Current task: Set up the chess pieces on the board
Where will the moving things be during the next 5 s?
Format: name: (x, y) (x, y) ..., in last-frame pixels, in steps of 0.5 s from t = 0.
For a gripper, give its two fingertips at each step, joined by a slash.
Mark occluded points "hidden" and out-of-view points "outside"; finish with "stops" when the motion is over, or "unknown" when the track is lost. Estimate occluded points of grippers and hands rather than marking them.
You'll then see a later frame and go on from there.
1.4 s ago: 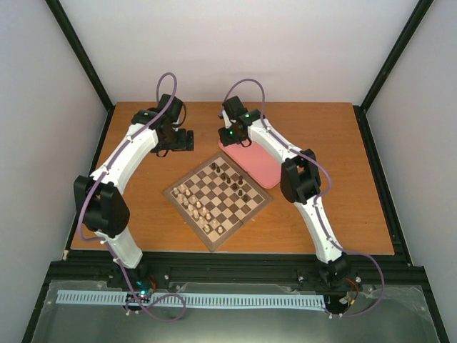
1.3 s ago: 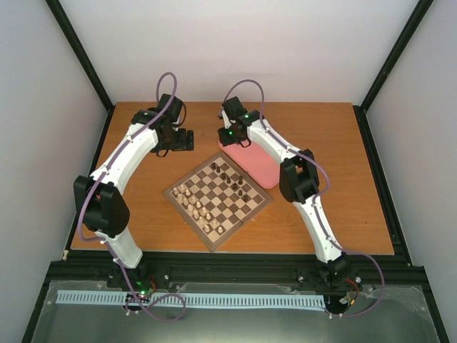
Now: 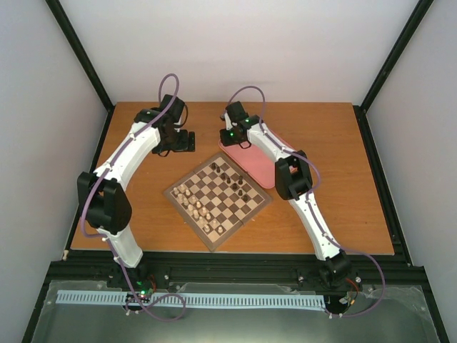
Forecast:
robot's right gripper: (222, 142)/(227, 141) (226, 141)/(227, 140) (236, 138)/(237, 138) (255, 192)/(256, 192) (253, 202)/(254, 202) (252, 204)/(253, 203) (251, 203)/(252, 202) (249, 202)/(252, 200) (247, 201)/(257, 195) (244, 158)/(262, 152) (249, 132)/(262, 130)

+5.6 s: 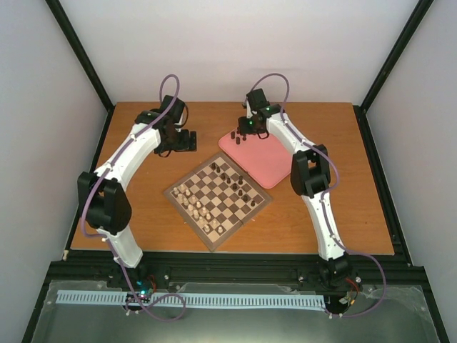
robot's right gripper: (239, 131)/(250, 130) (238, 135)/(248, 134) (238, 134)/(247, 134) (242, 139)/(249, 138) (245, 137)/(246, 137) (246, 124)/(247, 124) (219, 149)/(221, 148) (217, 160)/(219, 159) stops

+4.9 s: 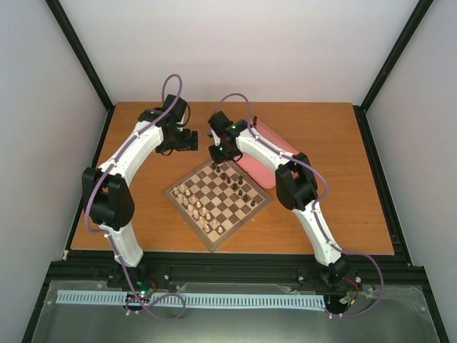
robot's right gripper: (217, 161)/(219, 160) (216, 163)/(220, 161) (216, 161)/(221, 159) (214, 158)/(220, 157) (218, 147)/(228, 144) (235, 138)/(246, 137) (236, 143)/(246, 142) (234, 140)/(243, 139) (236, 141)/(240, 140) (239, 139)/(240, 139) (238, 137)/(239, 137)

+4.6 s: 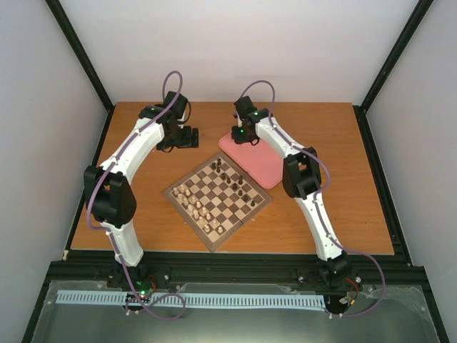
robot's right gripper: (240, 139)/(241, 139) (233, 147)/(234, 147) (223, 163)/(224, 163) (223, 166)/(224, 165) (224, 163)/(225, 163) (223, 163)/(225, 162) (220, 166)/(229, 163) (222, 150)/(236, 144) (242, 118)/(254, 116) (249, 126)/(261, 125) (253, 132)/(262, 131)

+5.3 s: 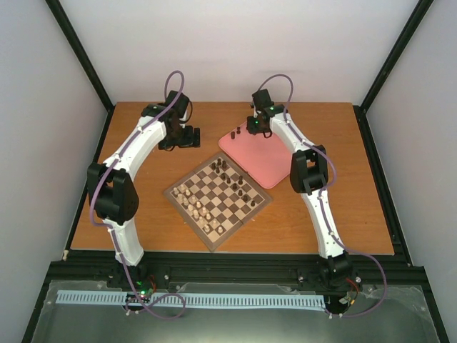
robot's right gripper: (251, 129)/(259, 128) (253, 130)/(256, 130) (255, 131)/(257, 131) (234, 143)/(236, 142) (234, 167)/(236, 166) (231, 165)/(233, 164) (228, 166)/(230, 166) (228, 167)/(230, 166) (227, 168)/(231, 166) (226, 170)/(231, 167) (227, 159)/(238, 156)

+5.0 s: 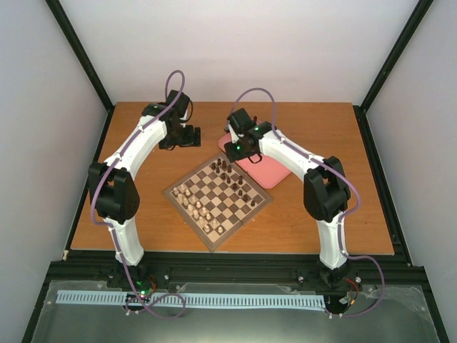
robot's right gripper: (228, 156)/(239, 153) (247, 110)/(261, 109) (250, 115)/(263, 115) (250, 116)/(261, 116) (251, 117)/(260, 117) (251, 119)/(259, 119) (255, 117)/(257, 118) (258, 117)/(259, 117) (257, 117)/(259, 117) (241, 153)/(243, 153) (234, 161)/(236, 161)

